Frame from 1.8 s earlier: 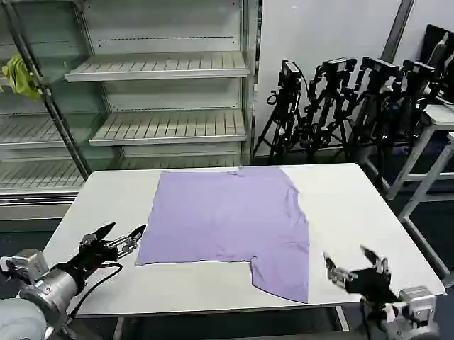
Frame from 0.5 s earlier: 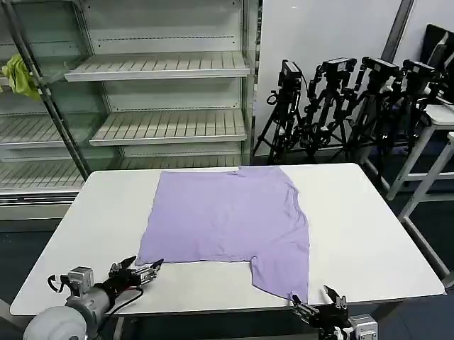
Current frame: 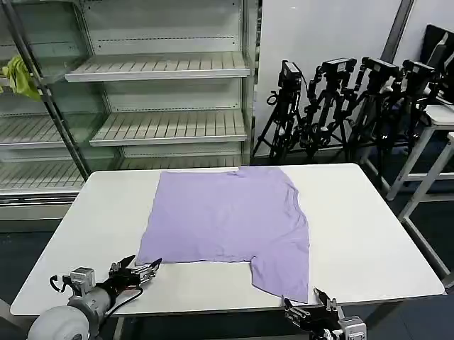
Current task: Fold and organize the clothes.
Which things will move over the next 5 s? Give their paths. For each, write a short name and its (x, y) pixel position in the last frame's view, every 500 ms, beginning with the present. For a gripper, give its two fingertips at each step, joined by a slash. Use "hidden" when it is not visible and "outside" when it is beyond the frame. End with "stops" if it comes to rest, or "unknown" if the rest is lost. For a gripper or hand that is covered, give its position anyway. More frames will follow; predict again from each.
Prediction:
lavender T-shirt: (233, 224) (233, 224) (233, 224) (233, 226) (233, 232) (232, 235) (232, 227) (231, 218) (232, 214) stops
robot's left gripper: (137, 256)/(160, 258) (147, 259)/(150, 259) (148, 262)/(150, 262) (148, 263)/(150, 263) (144, 263)/(146, 264) (138, 265)/(139, 266) (138, 248)/(140, 249) (143, 232)/(144, 232) (142, 222)/(144, 222) stops
robot's right gripper: (285, 293)/(312, 287) (295, 293)/(300, 291) (298, 294)/(298, 294) (300, 295)/(300, 295) (314, 298)/(314, 298) (323, 290)/(323, 290) (317, 249)/(317, 249) (321, 228)/(321, 228) (323, 218)/(323, 218) (314, 205)/(314, 205) (299, 198)/(299, 198)

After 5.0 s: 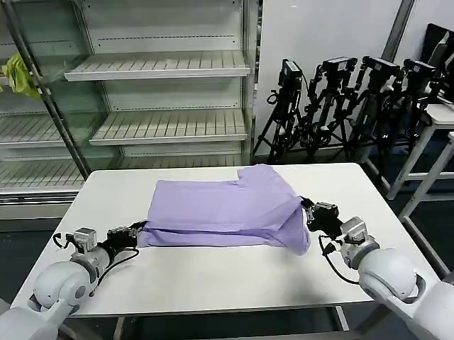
robot's left gripper: (143, 219)/(145, 219) (145, 220)/(146, 220) (145, 220)/(146, 220) (135, 218)/(157, 222) (123, 214)/(145, 217) (119, 214)/(142, 217) (123, 212)/(145, 213) (133, 221)/(154, 222) (139, 229)/(160, 230) (141, 233)/(163, 234) (153, 234)/(155, 234)
robot's right gripper: (299, 198)/(299, 198) (295, 189)/(295, 189) (287, 179)/(287, 179) (277, 189)/(295, 174) (296, 183)/(315, 169) (316, 186)/(336, 172) (325, 204)/(347, 190) (309, 226)/(331, 214) (293, 237)/(315, 227) (297, 237)/(301, 235) (301, 239)/(301, 239)

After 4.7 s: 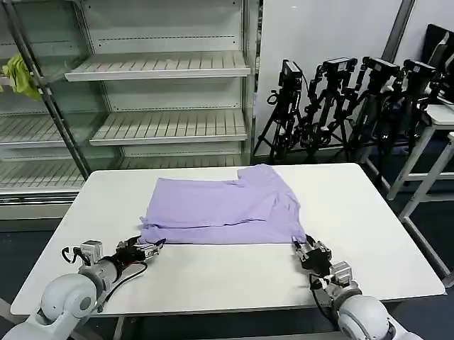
lavender T-shirt: (225, 210) (227, 211) (229, 212) (230, 215) (230, 227) (230, 244) (231, 248) stops
robot's left gripper: (144, 234)/(163, 235) (153, 235)/(154, 235) (153, 239)/(155, 239) (150, 242)/(151, 243) (149, 257)/(150, 257) (146, 281)/(148, 281) (140, 291)/(142, 292) (124, 285)/(149, 293) (124, 273)/(149, 281) (117, 239)/(143, 244) (118, 215)/(142, 218)
robot's right gripper: (300, 237)/(300, 237) (301, 239)/(301, 239) (301, 239)/(301, 239) (304, 242)/(304, 242) (308, 255)/(308, 255) (314, 274)/(314, 274) (325, 273)/(325, 273) (316, 280)/(337, 263) (312, 265)/(336, 248) (316, 223)/(341, 211) (301, 196)/(324, 189)

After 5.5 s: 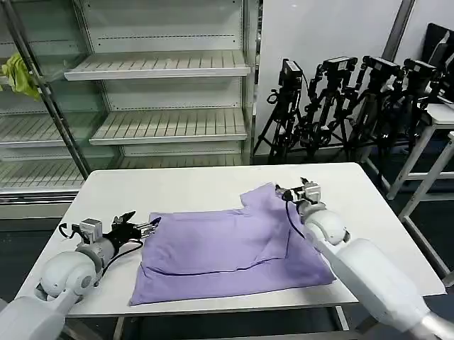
robot's left gripper: (136, 210)/(158, 214) (145, 212)/(167, 217) (148, 211)/(169, 216) (149, 209)/(168, 214) (153, 212)/(162, 214) (155, 214)/(157, 215) (154, 214)/(155, 214) (152, 210)/(154, 211) (143, 212)/(144, 213) (142, 223)/(143, 223) (144, 236)/(145, 237)
robot's right gripper: (276, 182)/(297, 176) (260, 185)/(280, 181) (260, 187)/(279, 182) (262, 188)/(282, 183) (272, 189)/(277, 188) (276, 192)/(276, 192) (276, 190)/(276, 190) (278, 182)/(278, 182) (287, 186)/(287, 186) (300, 189)/(300, 189) (292, 206)/(316, 198)

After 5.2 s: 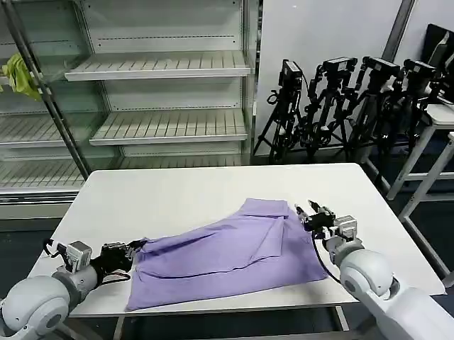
robot's left gripper: (144, 238)/(146, 239) (147, 242)/(148, 243) (147, 244)/(149, 245) (148, 245)/(149, 246) (147, 245)/(149, 246) (147, 238)/(148, 238) (146, 232)/(147, 233) (142, 224)/(143, 225) (146, 238)/(147, 239) (146, 243)/(148, 244) (147, 247)/(148, 248)
robot's right gripper: (291, 206)/(314, 199) (282, 204)/(303, 198) (276, 202)/(288, 199) (282, 201)/(282, 201) (282, 198)/(282, 198) (283, 191)/(283, 191) (288, 188)/(288, 188) (291, 184)/(291, 184) (294, 191)/(294, 191) (296, 200)/(296, 200) (296, 208)/(296, 208)

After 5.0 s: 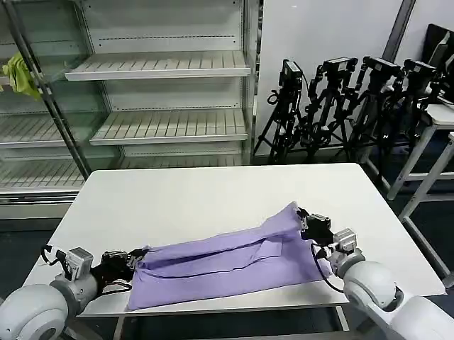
robot's left gripper: (147, 247)/(148, 248) (144, 248)/(145, 249) (144, 255)/(146, 255) (132, 255)/(155, 267) (129, 246)/(153, 259) (121, 240)/(146, 249) (127, 262)/(152, 265) (129, 271)/(153, 271) (134, 271)/(152, 270) (145, 273)/(147, 273) (147, 274)/(149, 274)
robot's right gripper: (296, 208)/(296, 208) (304, 216)/(304, 216) (306, 224)/(306, 224) (296, 237)/(316, 224) (297, 232)/(319, 219) (310, 192)/(337, 182) (315, 171)/(344, 162) (313, 169)/(343, 160) (310, 173)/(339, 165) (308, 176)/(337, 168) (308, 179)/(338, 171)

